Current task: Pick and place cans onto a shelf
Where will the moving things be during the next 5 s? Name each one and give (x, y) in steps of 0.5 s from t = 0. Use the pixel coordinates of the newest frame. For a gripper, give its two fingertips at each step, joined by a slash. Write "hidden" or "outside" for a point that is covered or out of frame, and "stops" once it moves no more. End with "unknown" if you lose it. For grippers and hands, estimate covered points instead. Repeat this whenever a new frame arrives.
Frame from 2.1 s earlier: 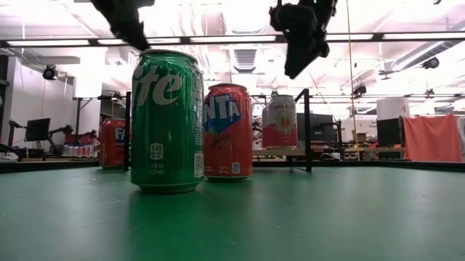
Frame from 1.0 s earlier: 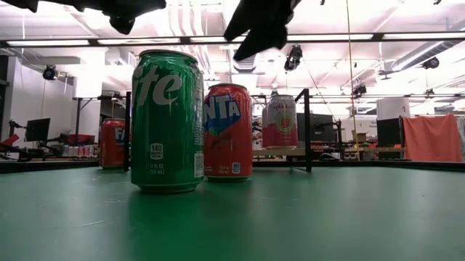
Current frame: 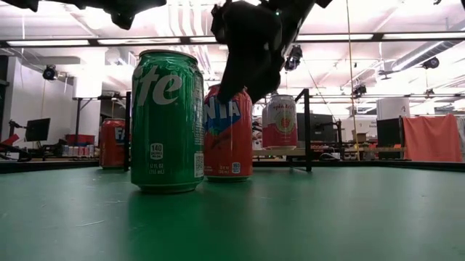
orange Fanta can: (227, 133) (227, 133) (219, 89) (222, 97) (225, 104) (230, 112) (232, 116) (233, 120) stops
robot's right gripper: (225, 99)/(235, 113) (227, 108)/(234, 117) (217, 64)/(224, 76) (205, 47)/(211, 56) (219, 83)/(224, 86) (231, 103)/(238, 104) (228, 102)/(238, 104) (226, 103)/(237, 106) (228, 110)/(239, 112) (232, 109)/(244, 109) (218, 71)/(230, 78)

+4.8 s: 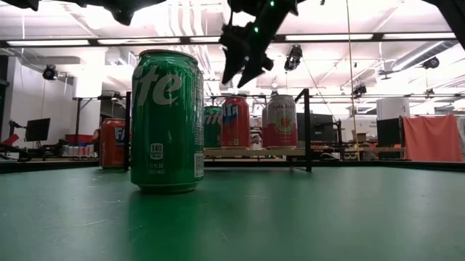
robot's left gripper: outside (163, 1)/(163, 1) (161, 18)/(161, 18) (160, 19)/(160, 19) (163, 14)/(163, 14) (163, 14)/(163, 14) (162, 21)/(162, 21) stops
robot's right gripper: (225, 83)/(238, 87) (233, 82)/(238, 85) (240, 100)/(240, 100) (244, 102)/(244, 102) (231, 93)/(231, 93) (218, 83)/(218, 83) (226, 96)/(226, 96) (231, 100)/(231, 100) (232, 98)/(232, 98) (242, 96)/(242, 96) (244, 100)/(244, 100)

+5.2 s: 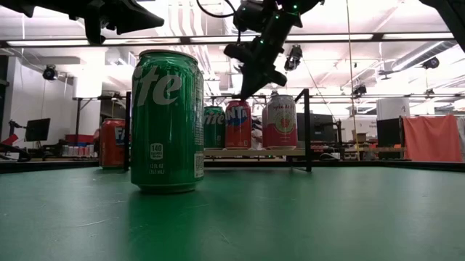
robot's left gripper: (162, 22)/(162, 22) (162, 22)/(162, 22) (162, 22)/(162, 22) (162, 23)/(162, 23) outside outside outside outside outside outside outside
robot's right gripper: (242, 99)/(242, 99) (241, 103)/(241, 103) (242, 103)/(242, 103) (235, 61)/(235, 61) (227, 18)/(227, 18) (220, 5)/(220, 5) (221, 11)/(220, 17) outside/(221, 23) outside/(198, 12) (170, 1)/(188, 33) (176, 30)/(195, 55)

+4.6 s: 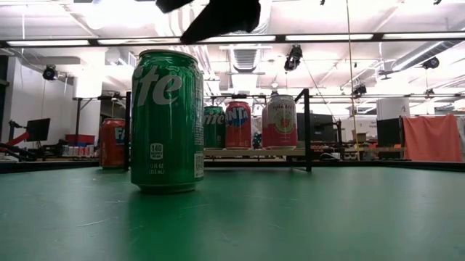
green Sprite can: (168, 121) (168, 121) (168, 121) (168, 121) (167, 122) (160, 122) (152, 110) (189, 59) (208, 36) (209, 41) (207, 42)
robot's left gripper: outside outside outside outside outside outside outside outside outside outside (179, 35)/(177, 24)
robot's right gripper: (171, 8)/(189, 39) (176, 32)/(195, 57) (177, 35)/(197, 61) (176, 56)/(196, 82) (172, 66)/(192, 90) (151, 76)/(171, 98) (151, 73)/(166, 90) (192, 14)/(198, 37) outside/(215, 7) (211, 13)/(213, 29) (209, 15)/(212, 29)

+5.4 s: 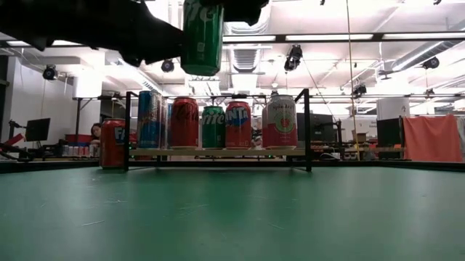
green Sprite can: (203, 32) (205, 37) (204, 35) (201, 37) (197, 40) (195, 54) (196, 66) (198, 72) (199, 68) (201, 72) (206, 74)
robot's left gripper: (185, 50)/(187, 39) (200, 53)/(204, 42) (201, 46)/(205, 33) (202, 43)/(207, 27) (202, 44)/(207, 33) (183, 69)/(196, 66) (192, 81)/(208, 78) (194, 77)/(210, 73) (195, 72)/(211, 66) (193, 72)/(214, 64) (185, 53)/(205, 51)
robot's right gripper: (205, 2)/(208, 17) (202, 8)/(204, 22) (201, 7)/(204, 20) (197, 2)/(201, 18) (196, 2)/(201, 19) (205, 12)/(214, 29) (195, 23)/(210, 38) (196, 35)/(211, 47) (188, 41)/(204, 52) (191, 45)/(204, 54) (205, 36)/(217, 44)

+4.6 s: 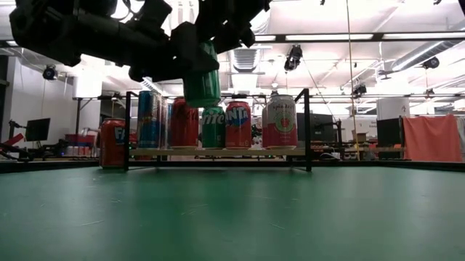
green Sprite can: (201, 73) (207, 74) (212, 75) (213, 85) (213, 97) (212, 109) (213, 113) (213, 117) (214, 121) stops
robot's left gripper: (192, 71)/(215, 65) (182, 50)/(201, 49) (156, 13)/(169, 6) outside (156, 19)/(164, 15) (155, 25)/(165, 25) stops
robot's right gripper: (191, 45)/(204, 54) (208, 33)/(220, 41) (206, 45)/(218, 53) (205, 66)/(218, 74) (205, 82)/(220, 88) (203, 88)/(219, 93) (203, 99)/(219, 103) (204, 99)/(221, 103) (204, 99)/(221, 103) (204, 99)/(222, 103) (206, 102)/(223, 106)

